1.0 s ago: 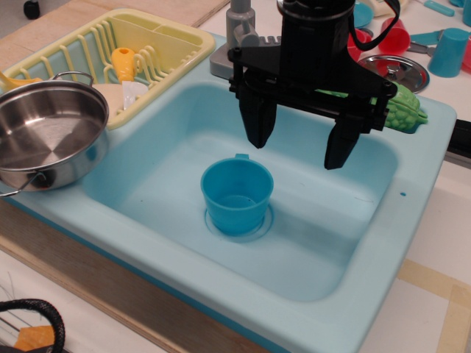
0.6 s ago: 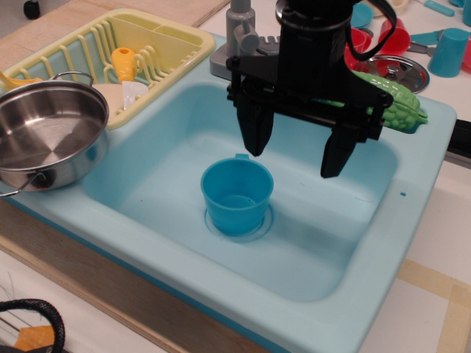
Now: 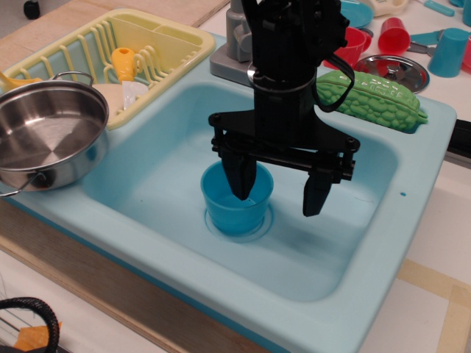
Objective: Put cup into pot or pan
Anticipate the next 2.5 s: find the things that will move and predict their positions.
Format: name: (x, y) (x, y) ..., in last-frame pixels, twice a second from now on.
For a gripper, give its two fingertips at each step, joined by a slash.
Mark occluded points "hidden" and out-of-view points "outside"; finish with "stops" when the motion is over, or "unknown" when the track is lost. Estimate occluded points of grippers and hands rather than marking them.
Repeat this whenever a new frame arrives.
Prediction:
blue plastic cup: (237, 195) (236, 200) (215, 175) (156, 114) (72, 92) (45, 108)
black robot gripper: (242, 199)/(311, 215) (250, 214)/(287, 225) (236, 195)/(255, 204) (181, 134)/(202, 143) (95, 110)/(119, 118) (54, 111)/(81, 114)

